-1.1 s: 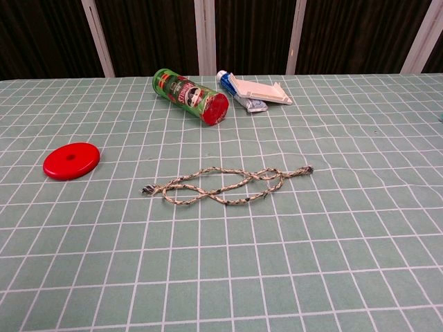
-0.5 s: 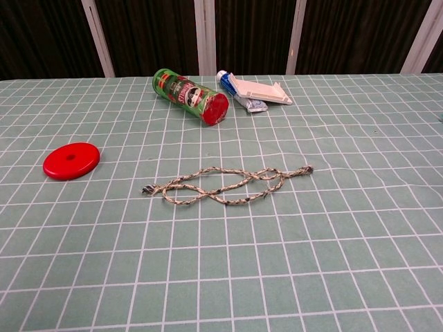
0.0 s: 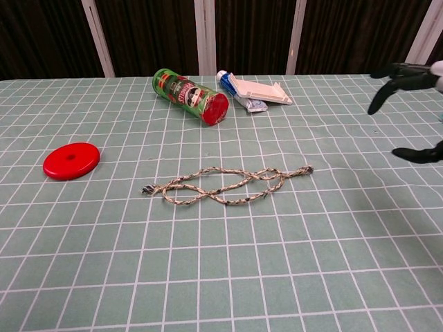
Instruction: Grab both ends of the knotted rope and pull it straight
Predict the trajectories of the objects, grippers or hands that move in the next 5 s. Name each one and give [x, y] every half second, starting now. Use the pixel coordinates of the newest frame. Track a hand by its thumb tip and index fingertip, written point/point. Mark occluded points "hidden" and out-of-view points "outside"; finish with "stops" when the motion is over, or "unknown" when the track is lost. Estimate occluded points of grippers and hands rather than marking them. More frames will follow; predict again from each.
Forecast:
braided tan rope: [226, 185] [226, 185] [226, 185] [226, 185] [226, 185] [226, 184] [230, 182] [234, 181] [236, 181] stops
left robot hand: outside outside outside outside outside outside [28, 154]/[57, 111] [119, 174]/[131, 152] [144, 188]/[150, 175] [154, 192]/[158, 183] [156, 192]/[158, 186]
right robot hand: [393, 151]/[370, 113] [320, 175]/[307, 149] [296, 176]/[291, 162] [298, 176]/[296, 168] [297, 179]/[296, 173] [296, 176]/[295, 170] [304, 162]/[303, 157] [320, 151]/[319, 146] [325, 150]/[324, 145] [329, 150]/[328, 145] [333, 147]/[333, 142]

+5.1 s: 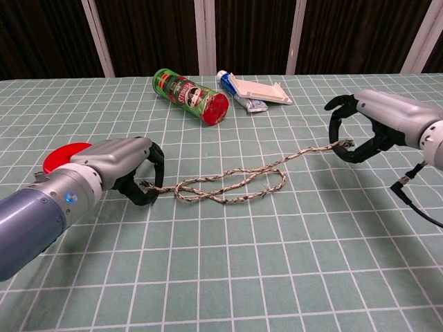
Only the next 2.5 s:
braided tan rope: [239, 179] [234, 168] [224, 164] [223, 153] [225, 169] [227, 189]
left robot hand: [156, 192]/[159, 187] [94, 141]/[96, 136] outside outside [6, 179]/[9, 174] outside
right robot hand: [334, 147]/[334, 142] [402, 122]/[401, 116] outside outside outside outside

